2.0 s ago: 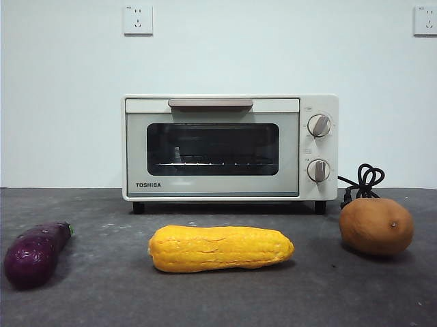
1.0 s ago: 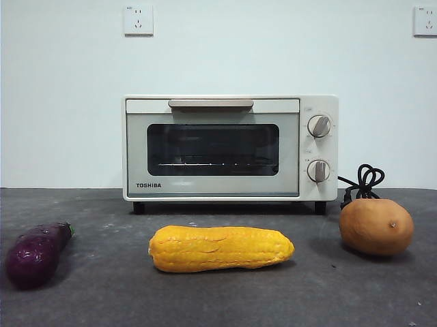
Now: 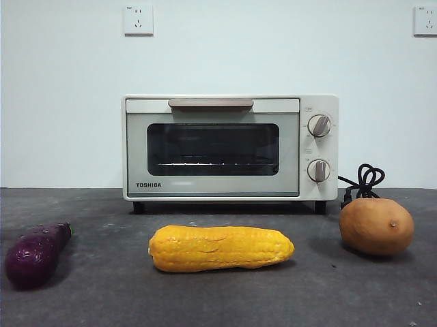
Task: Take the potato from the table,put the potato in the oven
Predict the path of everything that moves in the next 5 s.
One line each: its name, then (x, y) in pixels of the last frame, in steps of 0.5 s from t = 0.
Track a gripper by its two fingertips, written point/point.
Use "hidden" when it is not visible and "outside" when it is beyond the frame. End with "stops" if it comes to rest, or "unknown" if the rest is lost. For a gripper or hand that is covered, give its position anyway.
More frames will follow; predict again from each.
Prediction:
brown potato: (376, 227) (376, 227) (376, 227) (376, 227) (376, 227) (376, 227) (376, 227) (376, 227) (377, 227) (328, 141) (263, 138)
oven door with glass window: (212, 146) (212, 146) (212, 146) (212, 149) (211, 169) (210, 204) stops
left gripper: outside (165, 40)/(167, 38) (193, 92)/(195, 90) (196, 106)/(199, 103) (206, 138)/(210, 135) (203, 121)/(206, 118) outside outside outside outside outside
right gripper: outside outside outside outside outside outside (348, 175)/(423, 183) (341, 212)/(417, 218) (349, 227)/(408, 225) (304, 136)/(360, 140) (242, 132)/(286, 145)

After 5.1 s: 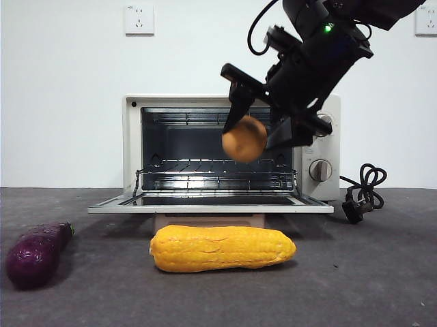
brown potato: (244, 139) (258, 148) (256, 150) (247, 151) (247, 151) (247, 151) (247, 151) (247, 151) (247, 151) (246, 142) (244, 144)
oven door with glass window: (210, 204) (210, 204) (210, 204) (210, 204) (210, 204) (210, 204) (210, 204) (210, 204) (211, 202) (213, 176) (213, 152)
left gripper: outside outside outside outside outside (86, 77)/(89, 74) (90, 162)/(92, 159) (99, 217)/(102, 215) (113, 220)/(115, 217) (122, 196)/(124, 193) (130, 158)/(131, 155)
right gripper: (225, 133)/(265, 149) (236, 145)/(277, 162) (233, 133)/(282, 154) (245, 90)/(299, 115) (264, 52)/(323, 78) outside outside outside outside outside outside

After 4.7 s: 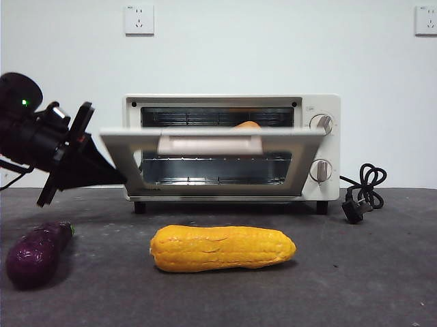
oven door with glass window: (213, 162) (213, 146) stops
left gripper: (125, 183)/(126, 179) (132, 142)/(134, 138) (88, 46)/(91, 43) outside outside outside outside outside outside outside outside

